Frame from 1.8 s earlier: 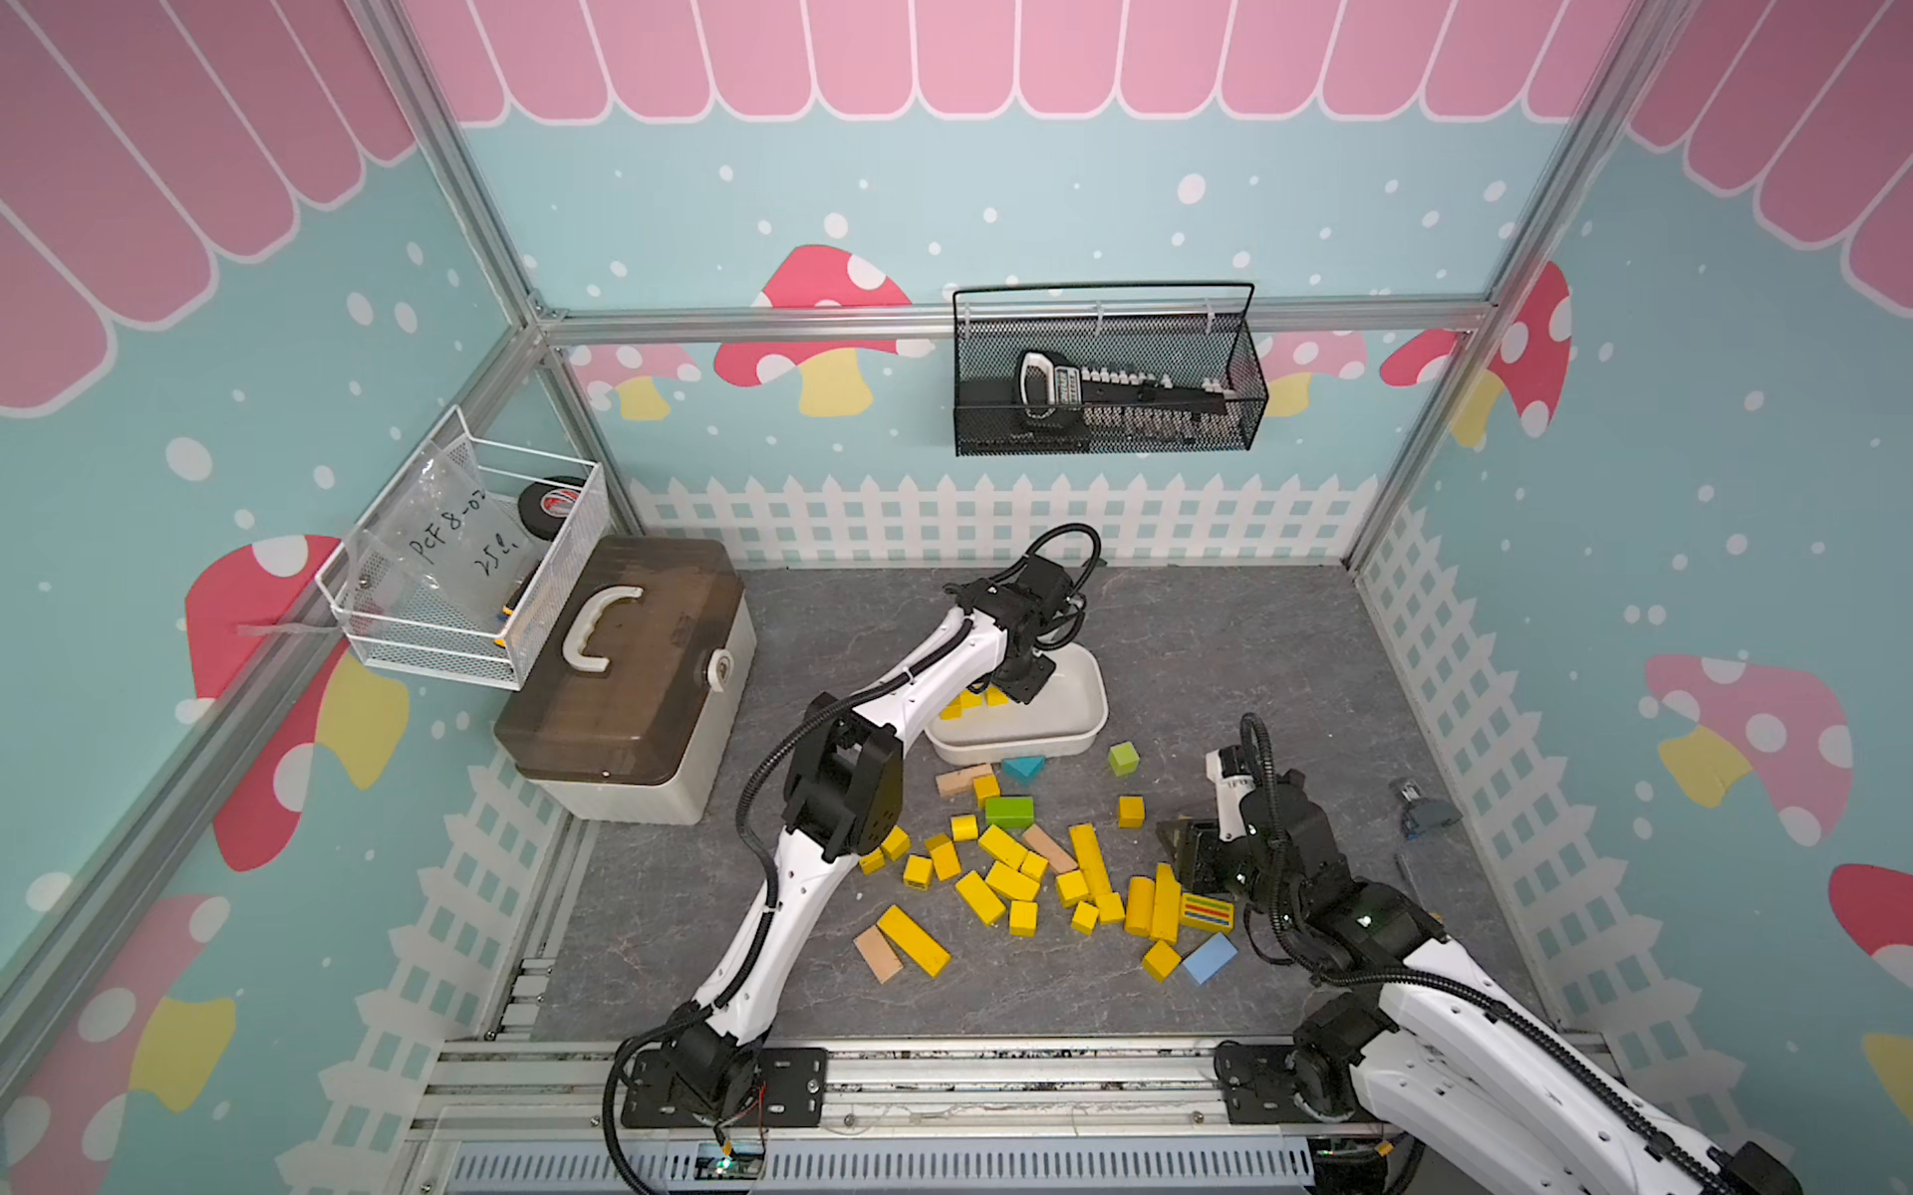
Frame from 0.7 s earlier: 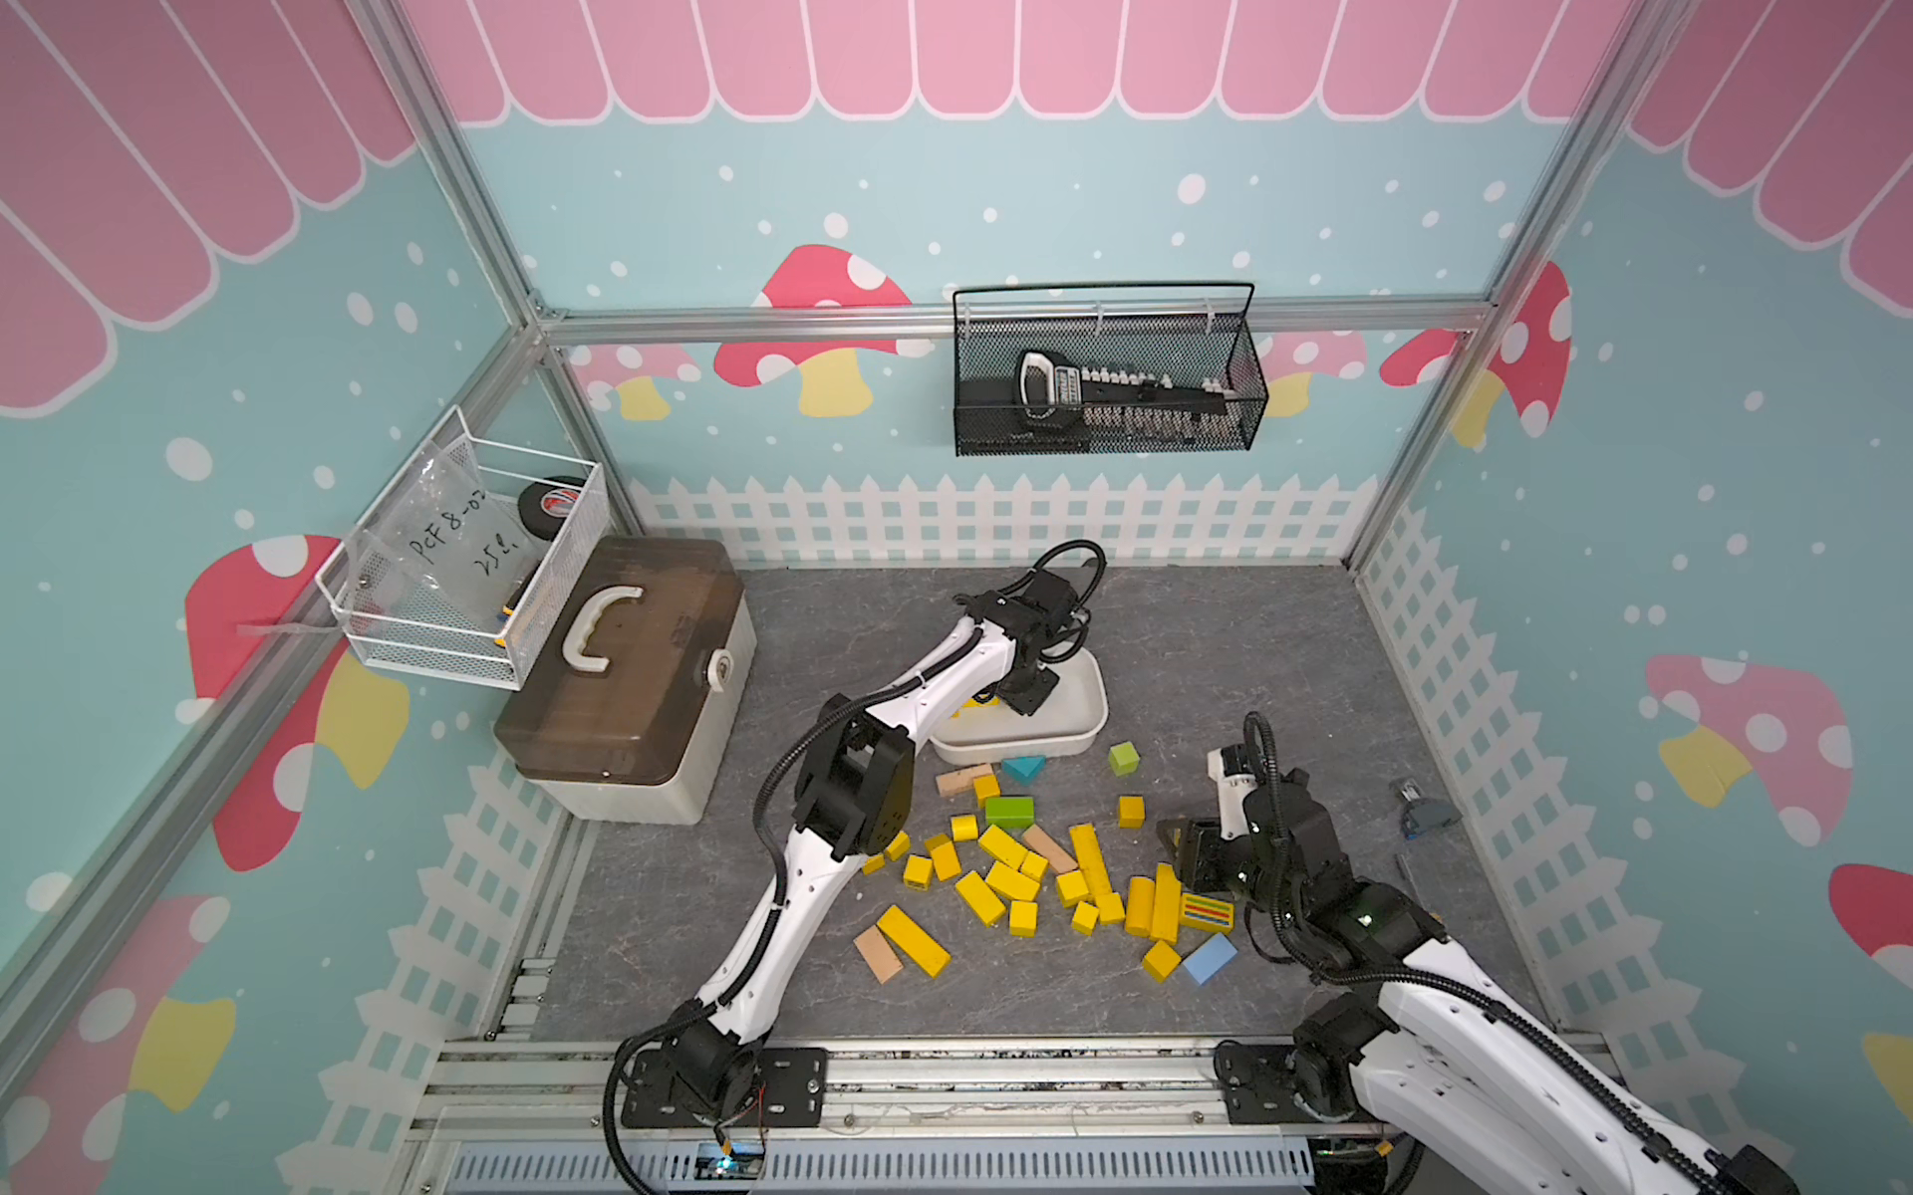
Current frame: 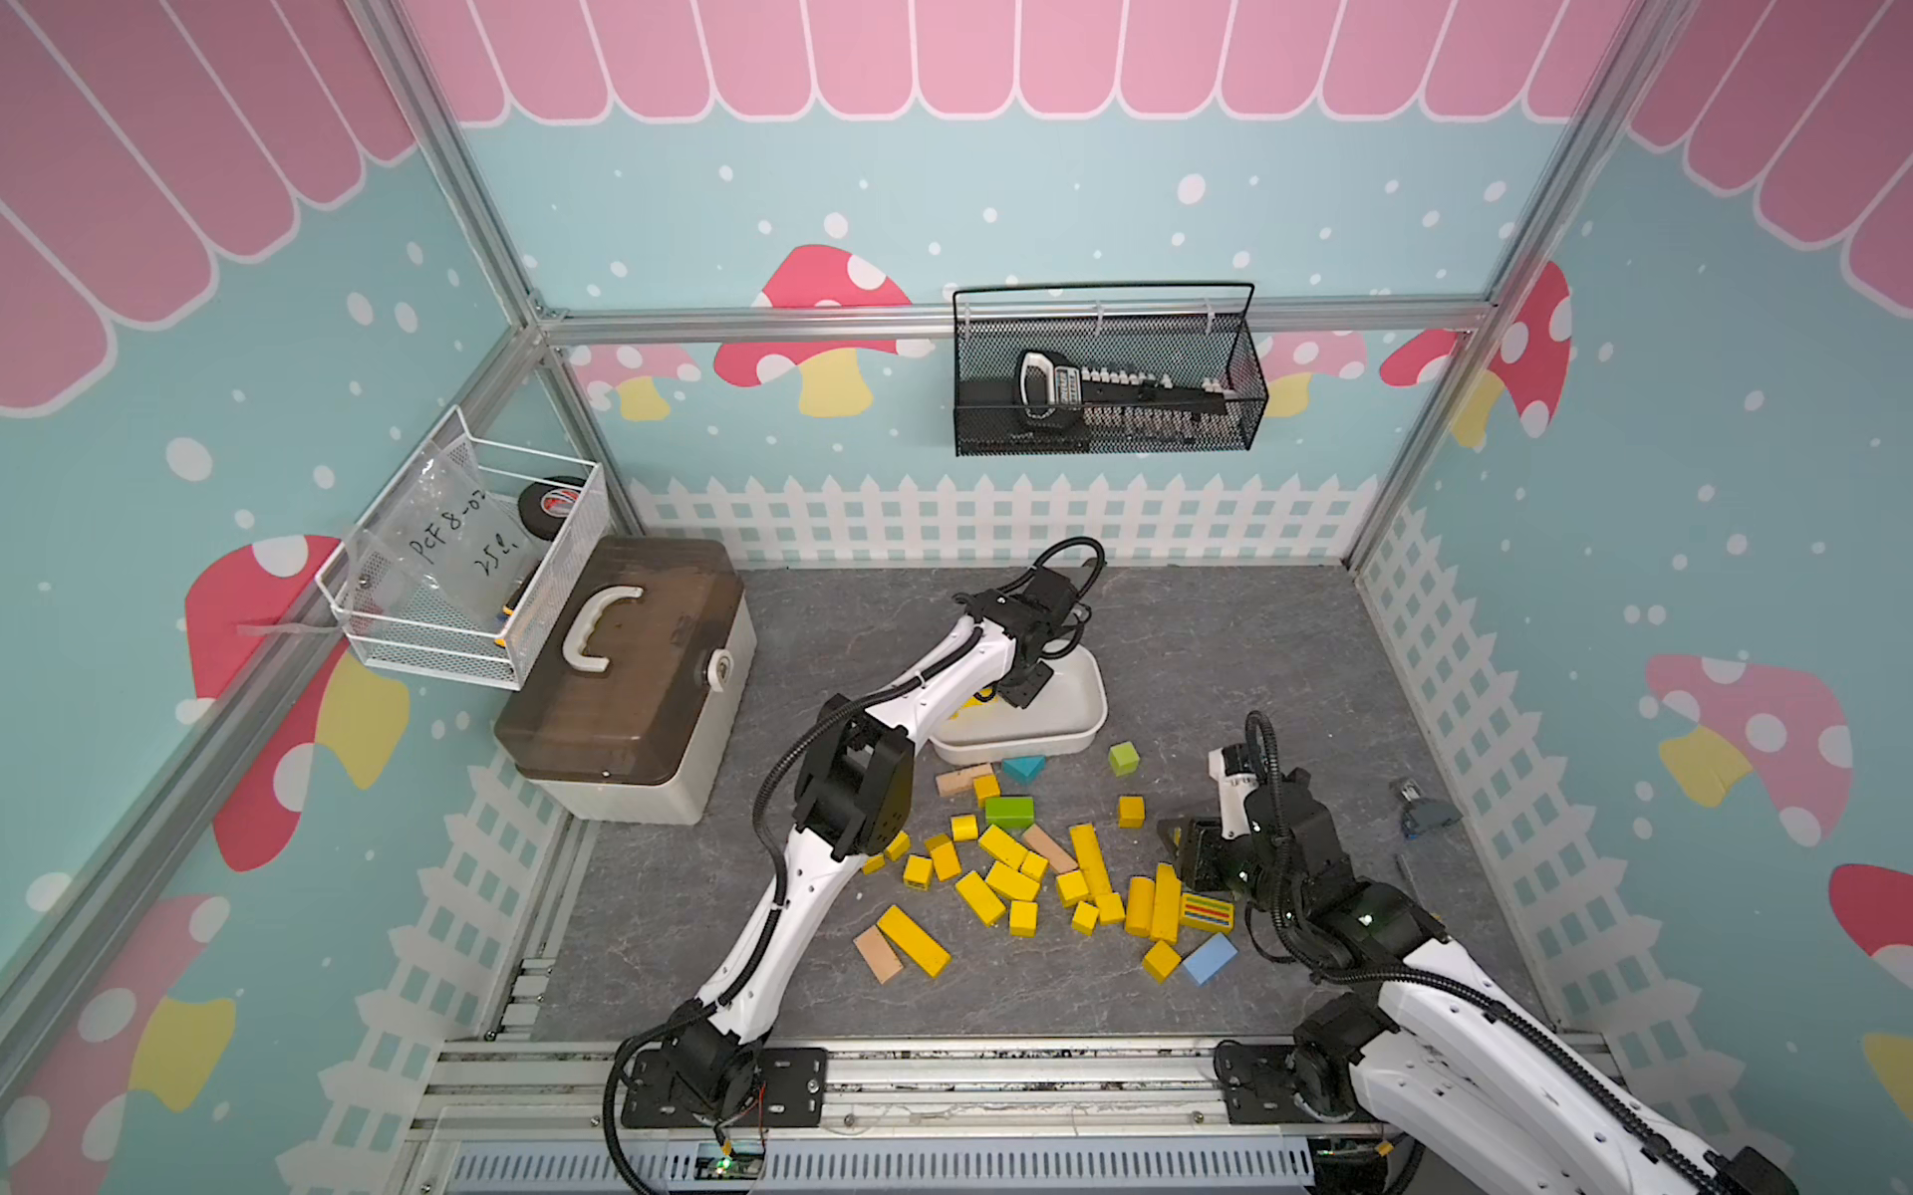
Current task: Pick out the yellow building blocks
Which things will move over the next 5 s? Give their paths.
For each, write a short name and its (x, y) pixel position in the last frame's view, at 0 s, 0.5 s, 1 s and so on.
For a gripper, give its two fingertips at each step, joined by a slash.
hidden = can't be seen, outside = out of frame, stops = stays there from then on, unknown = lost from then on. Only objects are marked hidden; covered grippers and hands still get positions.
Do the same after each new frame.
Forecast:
robot's left gripper: (994, 673)/(1014, 688) (992, 664)/(1012, 680) (977, 653)/(1006, 677) (949, 637)/(1008, 675) (943, 615)/(1007, 646) (927, 606)/(990, 628) (909, 598)/(973, 611) stops
robot's right gripper: (1159, 825)/(1193, 825) (1159, 826)/(1192, 826) (1151, 839)/(1187, 839) (1134, 826)/(1169, 828) (1110, 814)/(1149, 818) (1113, 814)/(1142, 818) (1119, 811)/(1138, 815) (1086, 707)/(1104, 707) (1028, 677)/(1044, 675) stops

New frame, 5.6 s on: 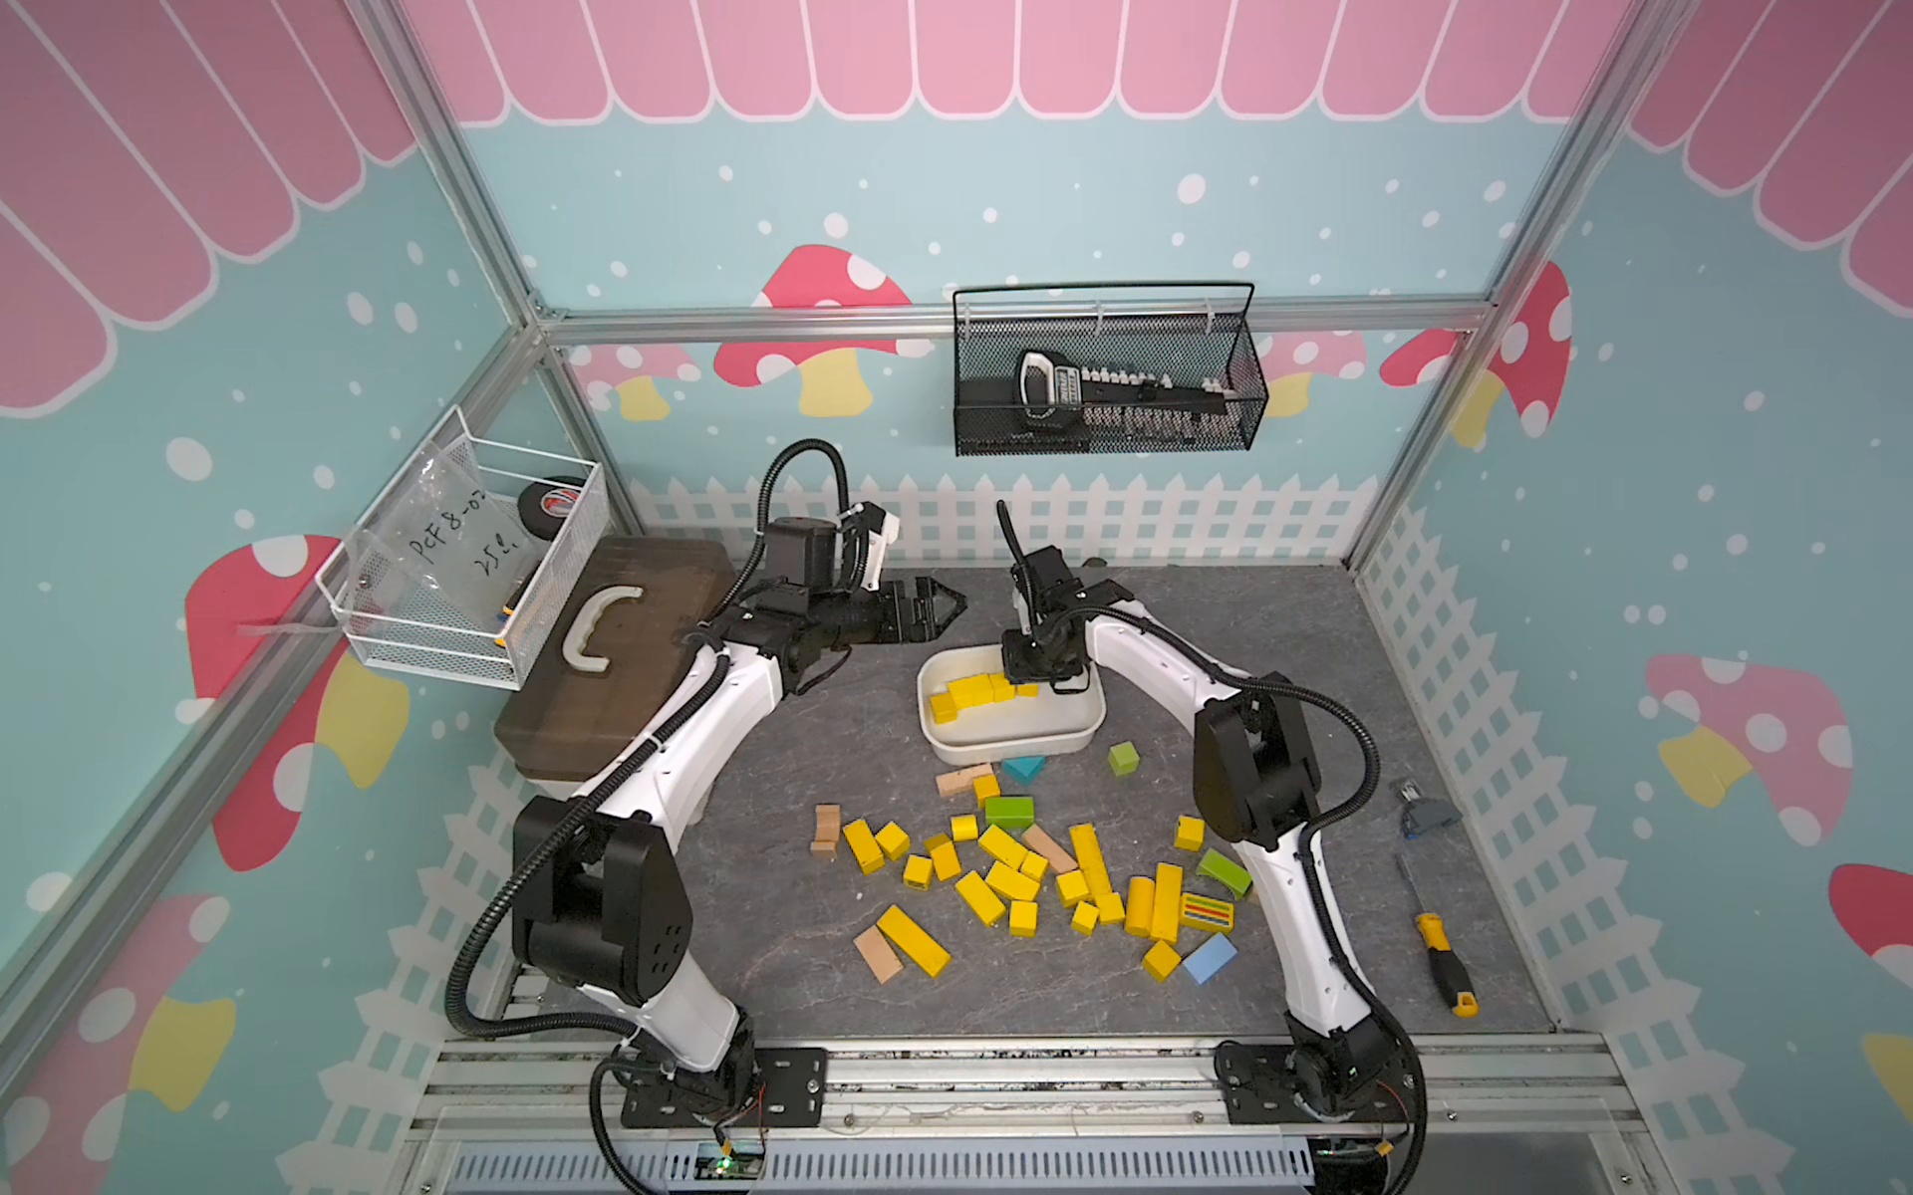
robot's right gripper: (1006, 671)/(1033, 670) (1005, 671)/(1030, 670) (1092, 713)/(1122, 709) (1174, 828)/(1209, 829) (1175, 828)/(1209, 831) (1176, 827)/(1203, 830) (1177, 832)/(1198, 834) (1165, 808)/(1186, 810) (1101, 683)/(1120, 685) (1059, 667)/(1076, 669) (1045, 673)/(1063, 675)

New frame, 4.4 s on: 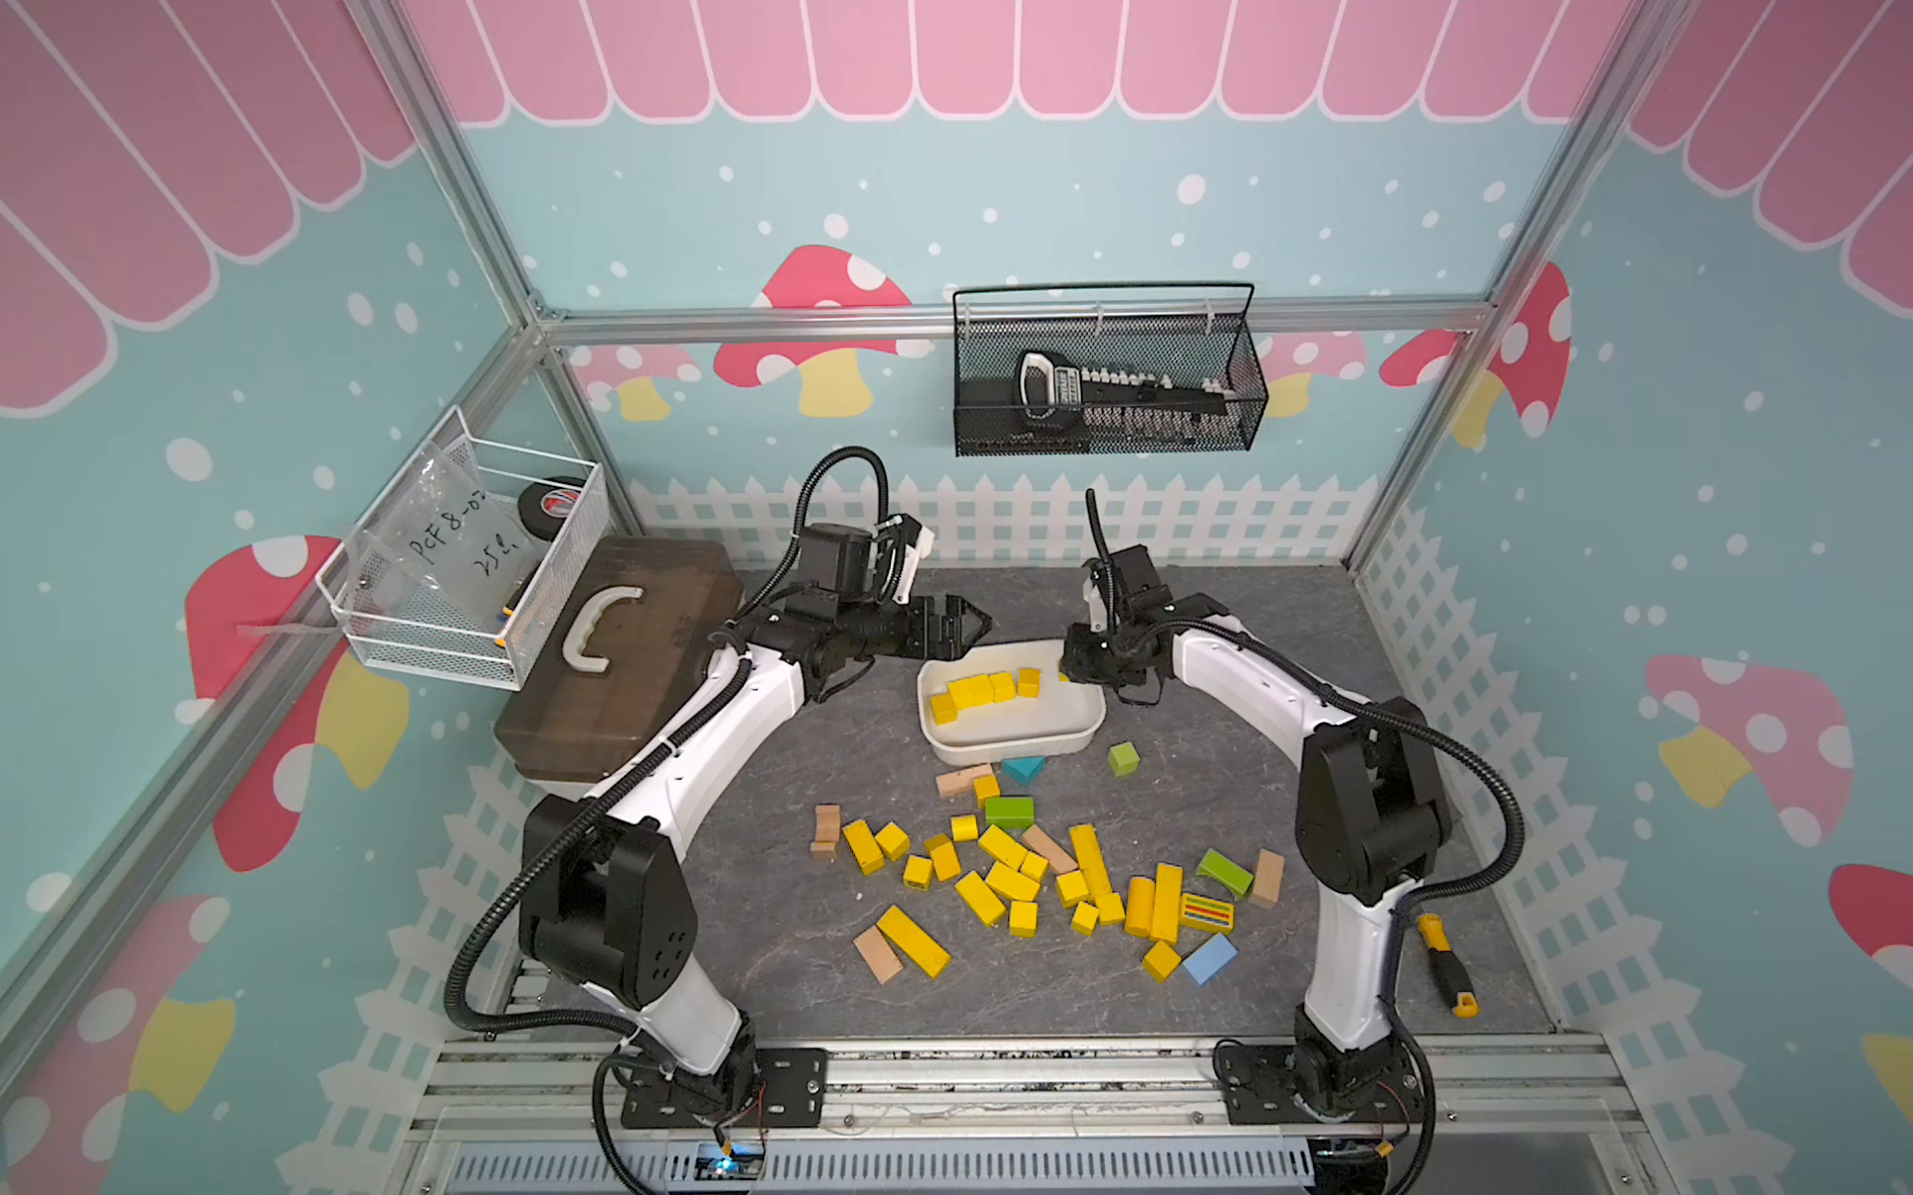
robot's right gripper: (1064, 665)/(1081, 667) (1047, 674)/(1064, 676) (1043, 674)/(1060, 675) (1034, 662)/(1053, 664) (1024, 664)/(1049, 666) (1030, 675)/(1055, 676) (1088, 744)/(1115, 742) (1136, 857)/(1165, 856) (1136, 888)/(1165, 889) stops

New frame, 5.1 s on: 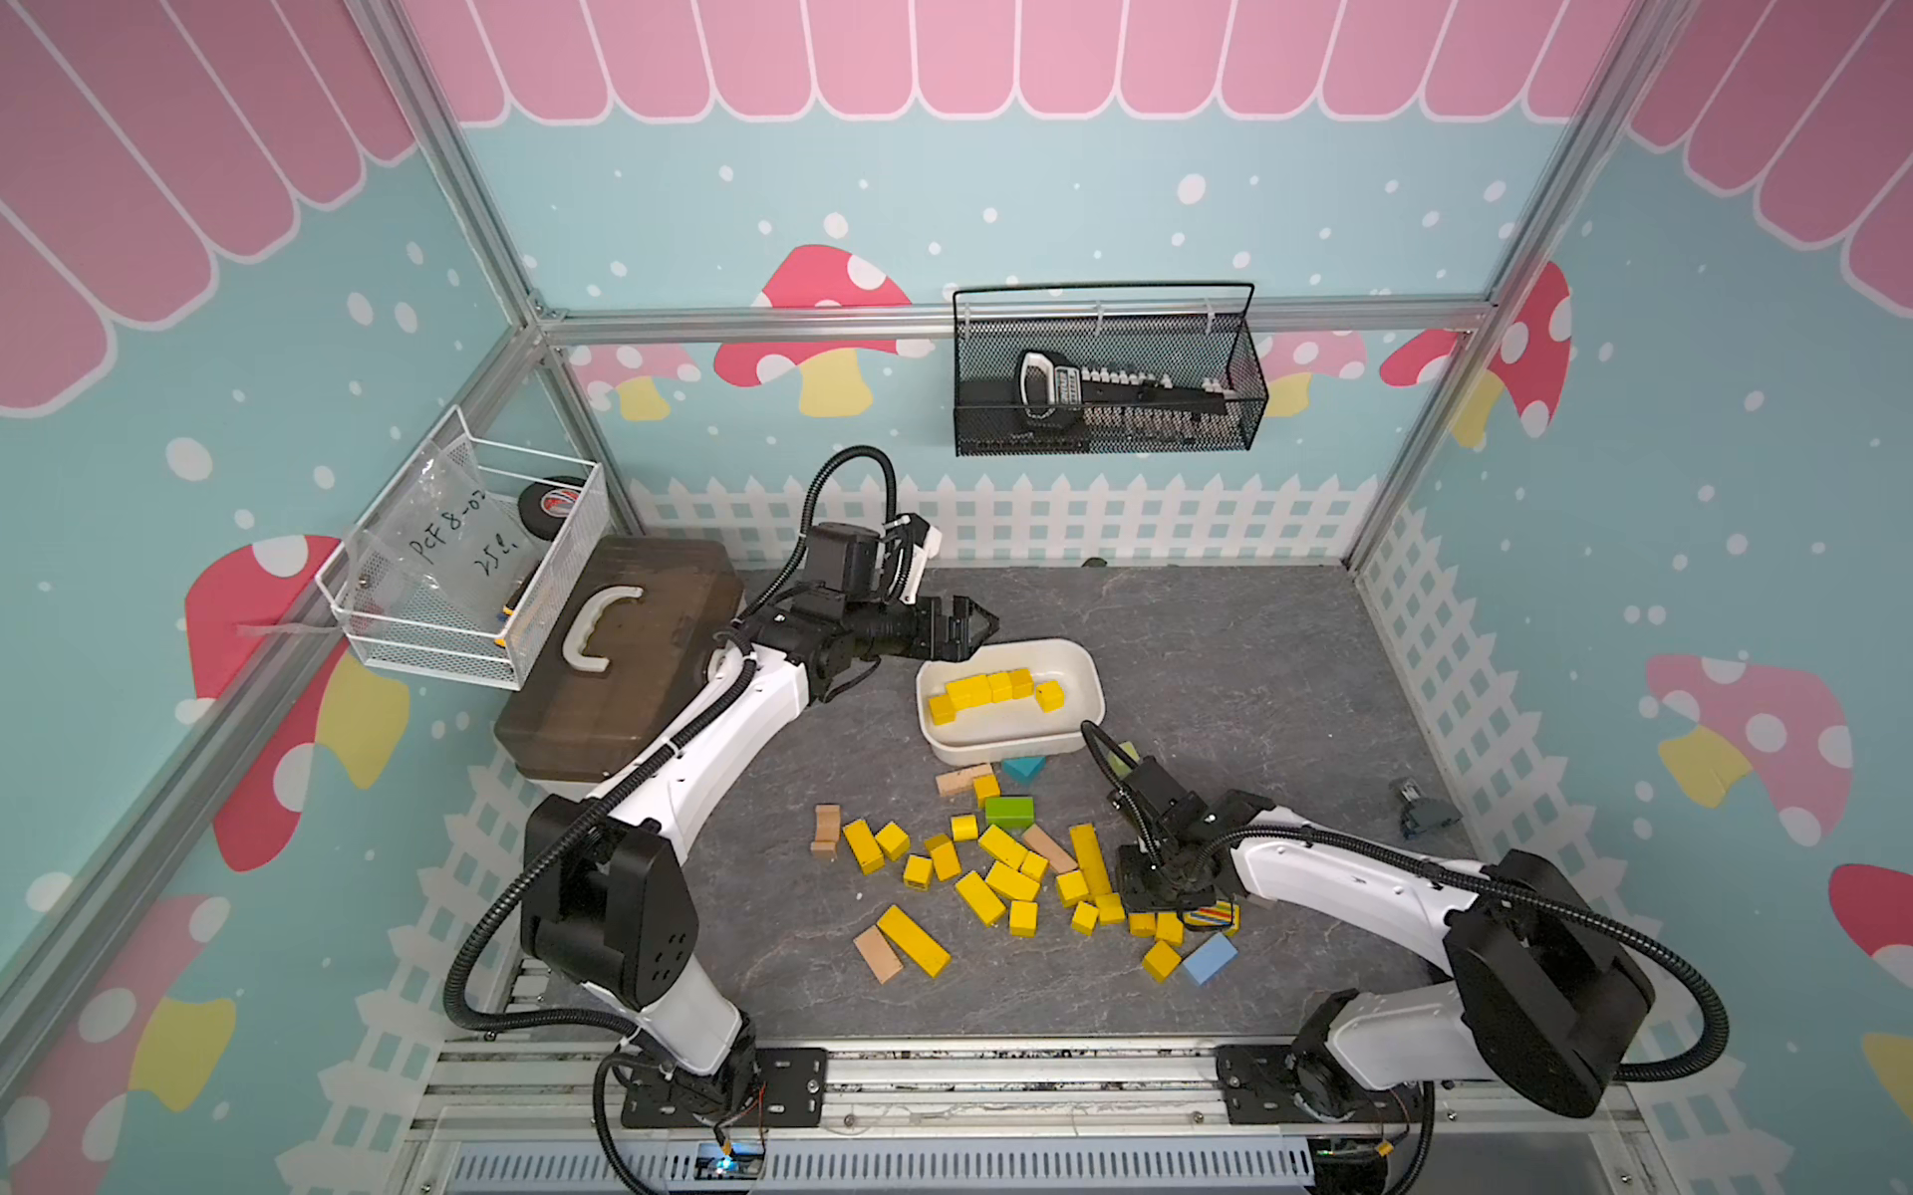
yellow rectangular block: (1139, 905) (1142, 905) (1112, 842) (1061, 681) (1055, 684) (1073, 702) stops
robot's right gripper: (1124, 894)/(1151, 894) (1129, 891)/(1149, 891) (1097, 826)/(1116, 825) (1050, 665)/(1069, 664) (1054, 672)/(1070, 668) (1054, 675)/(1081, 666) (1048, 693)/(1069, 688) (1014, 703)/(1034, 701) (1004, 694)/(1025, 692) (1012, 685)/(1032, 683) (1016, 685)/(1036, 682)

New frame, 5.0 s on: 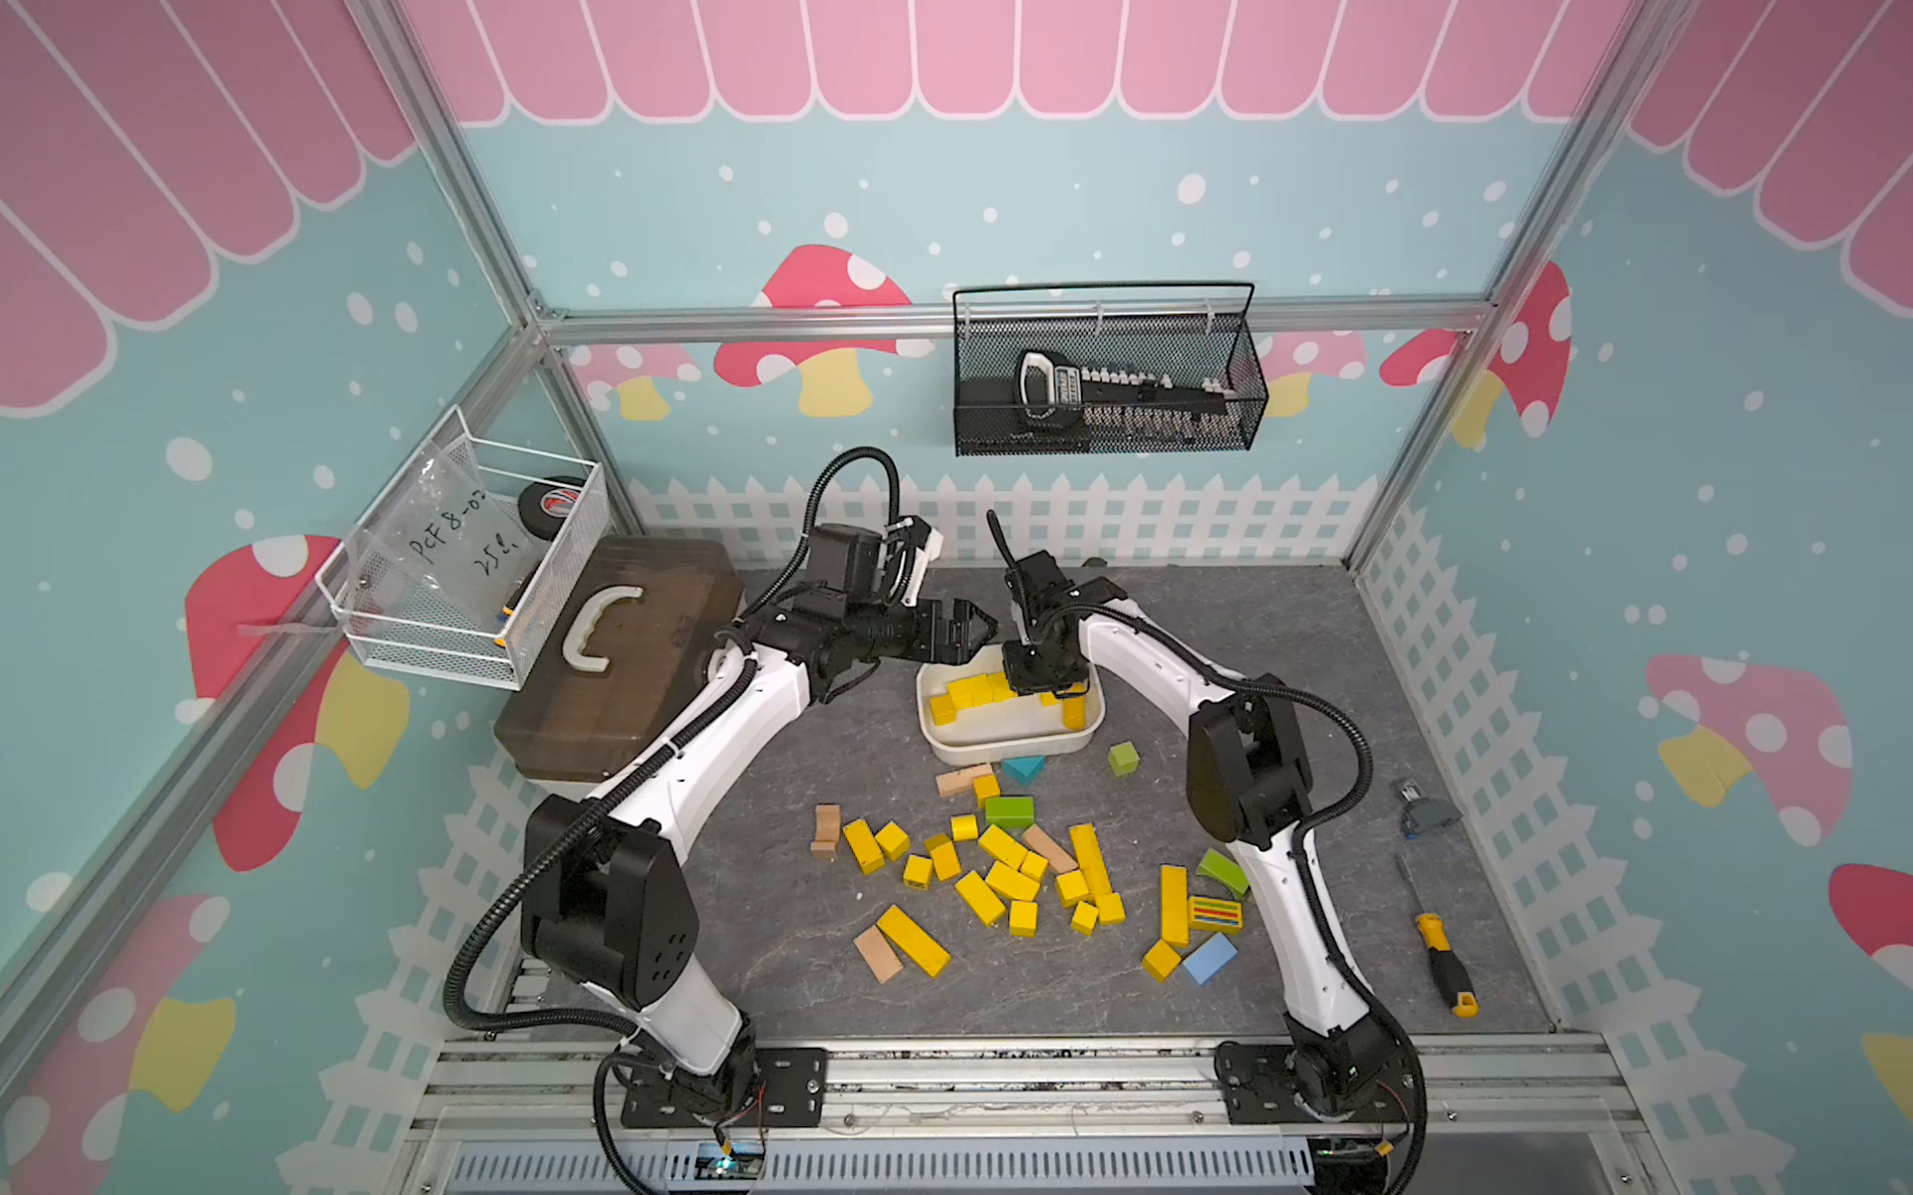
robot's left gripper: (936, 621)/(995, 629) (936, 621)/(995, 629) (936, 621)/(995, 629) (936, 621)/(995, 629) (937, 620)/(996, 628) (1008, 656)/(1070, 693) (973, 712)/(1038, 748) (922, 766)/(988, 797) (881, 766)/(952, 787) stops
robot's right gripper: (1016, 685)/(1036, 682) (1048, 696)/(1051, 695) (1053, 701)/(1055, 701) (1044, 680)/(1047, 680) (1103, 720)/(1107, 720) (1176, 850)/(1198, 853) (1166, 841)/(1190, 846) (1161, 844)/(1187, 849) (1178, 869)/(1224, 881) (1187, 908)/(1247, 923) (1193, 908)/(1238, 919)

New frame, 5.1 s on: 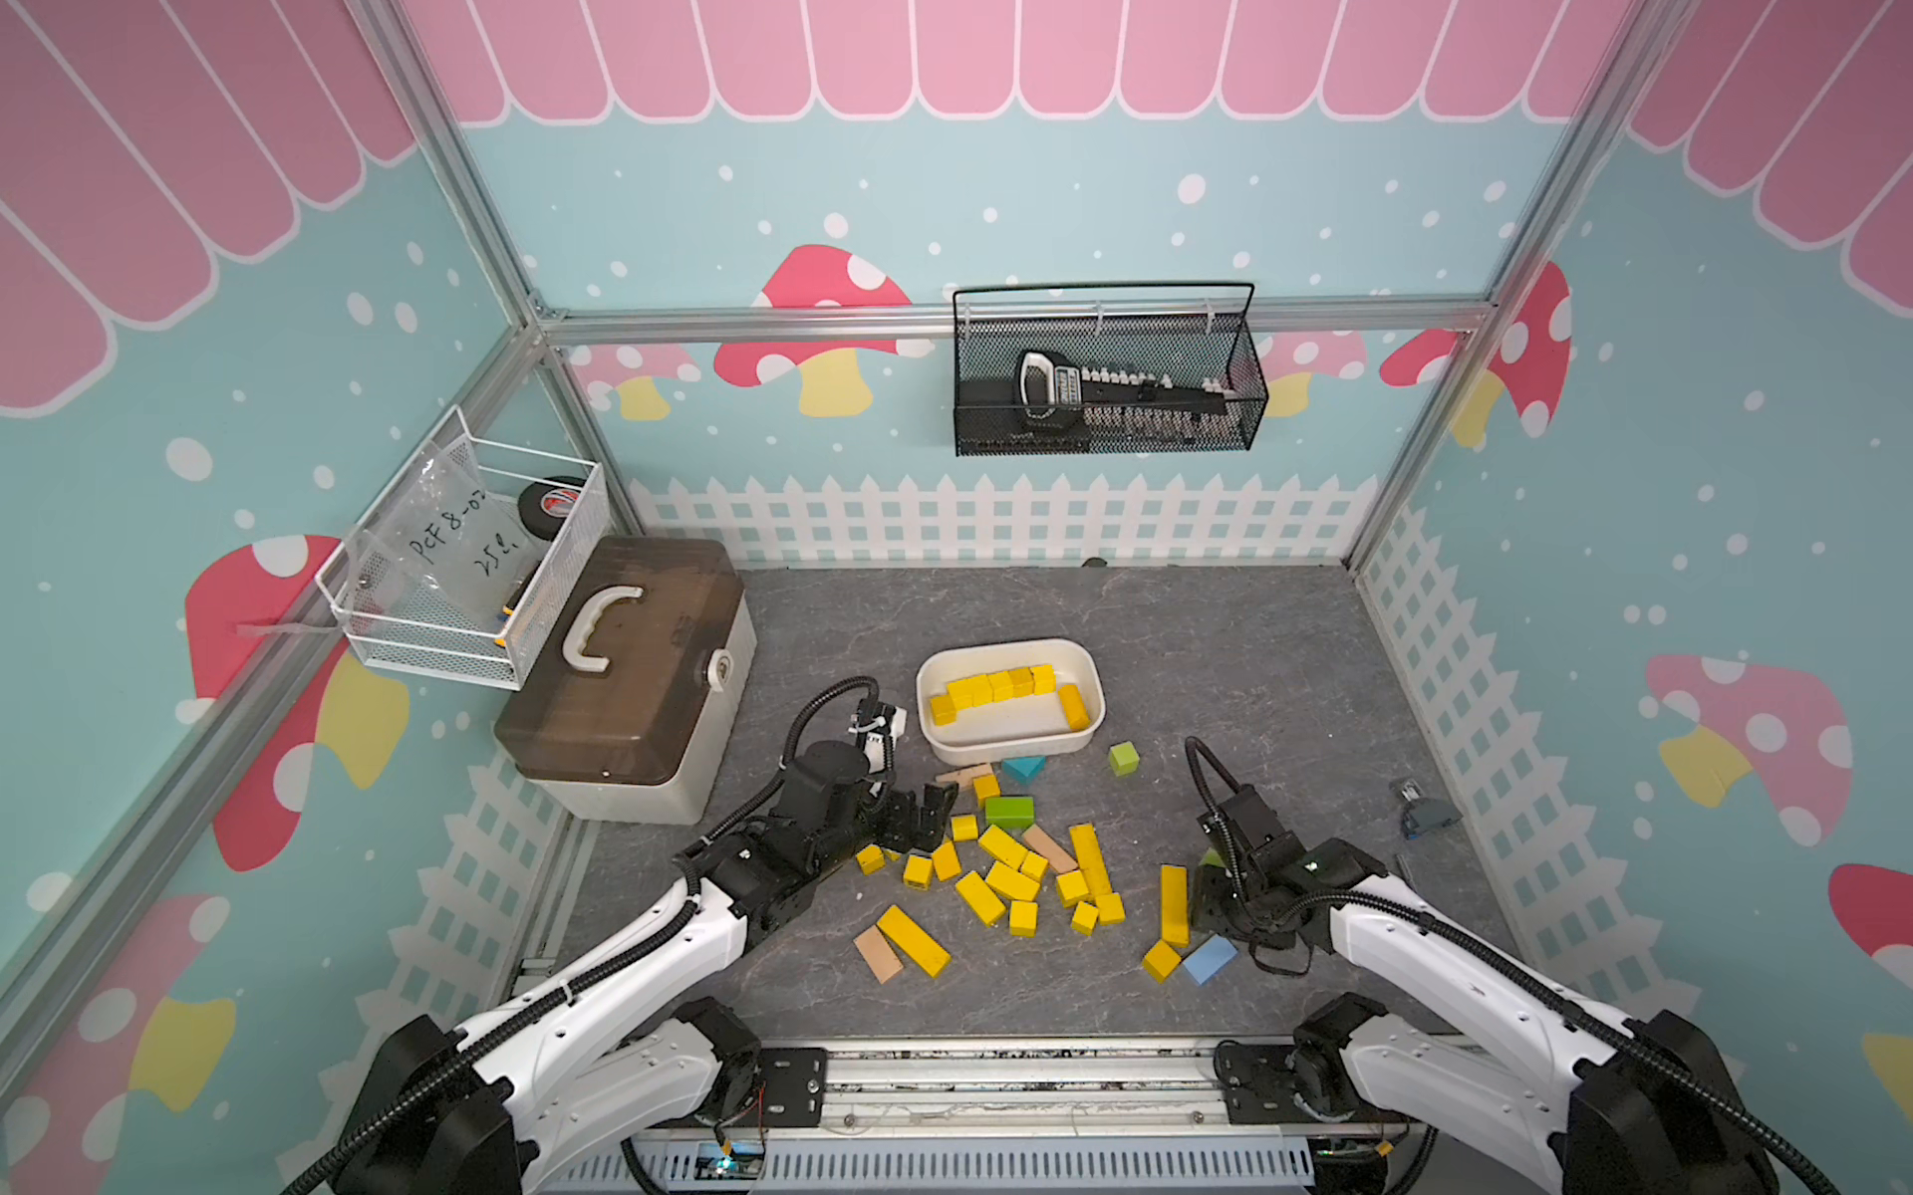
robot's left gripper: (886, 769)/(956, 789) (885, 769)/(955, 788) (885, 769)/(954, 787) (883, 768)/(952, 786) (883, 768)/(952, 786) (882, 768)/(952, 786) (882, 767)/(951, 783) (882, 767)/(951, 783) (880, 765)/(950, 781) (876, 765)/(945, 777) (817, 781)/(887, 764)
robot's right gripper: (1193, 908)/(1237, 919) (1181, 869)/(1225, 878) (1092, 720)/(1133, 722) (986, 697)/(1023, 695) (954, 721)/(990, 718) (945, 730)/(981, 726) (939, 715)/(974, 712) (934, 708)/(975, 706) (944, 701)/(990, 697) (1075, 781)/(1126, 772) (1129, 832)/(1180, 830)

